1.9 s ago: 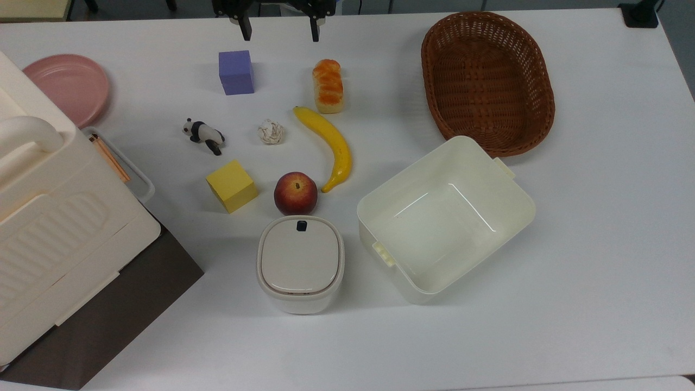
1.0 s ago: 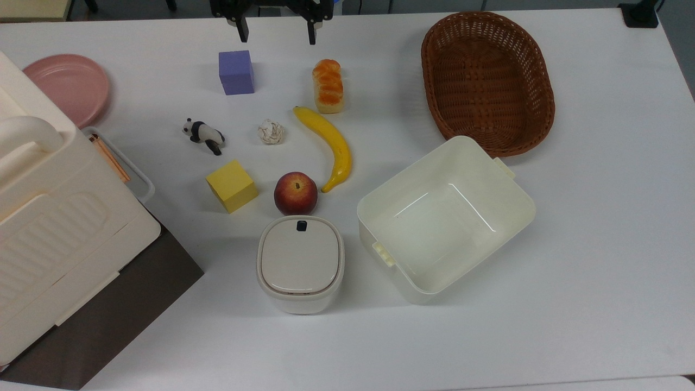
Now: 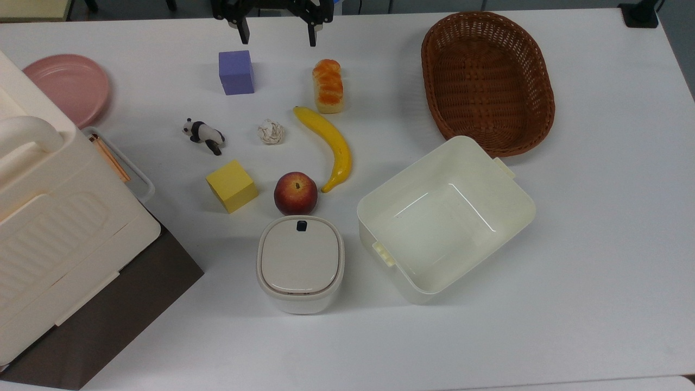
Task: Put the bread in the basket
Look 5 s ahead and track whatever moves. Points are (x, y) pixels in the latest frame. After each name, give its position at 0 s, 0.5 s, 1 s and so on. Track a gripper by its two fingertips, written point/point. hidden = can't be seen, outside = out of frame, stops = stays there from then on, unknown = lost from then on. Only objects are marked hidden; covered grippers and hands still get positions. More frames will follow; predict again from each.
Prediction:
gripper: (247, 41)/(308, 43) (247, 41)/(309, 43) (247, 42)/(309, 43) (288, 49)/(345, 47) (310, 32)/(361, 28) (311, 39)/(359, 38) (310, 58)/(356, 57) (308, 70)/(352, 69) (305, 82)/(348, 81) (300, 85)/(342, 85) (311, 90)/(331, 90)

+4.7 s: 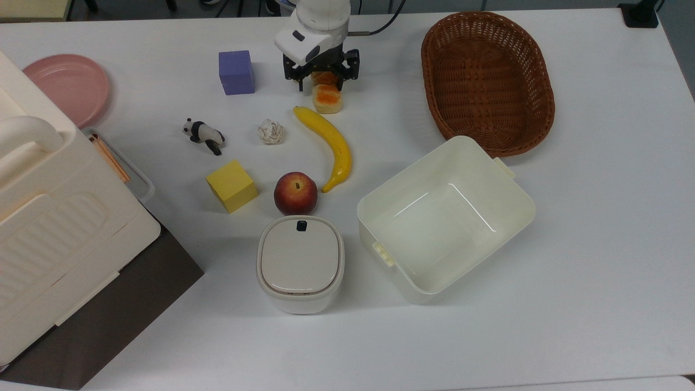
bread roll: (325, 87) (320, 88) (321, 92) (339, 87) (387, 69) (443, 50) (476, 49) (483, 69) (487, 80) stops
gripper: (302, 87)/(339, 87) (317, 90)/(324, 90) (318, 97)/(325, 97) (324, 90)/(331, 90) (389, 71)/(396, 71) (443, 52)/(449, 51) (481, 45)/(487, 44) (481, 65)/(488, 63) (468, 64)/(504, 58) (425, 63)/(473, 65) (312, 56)/(368, 70)

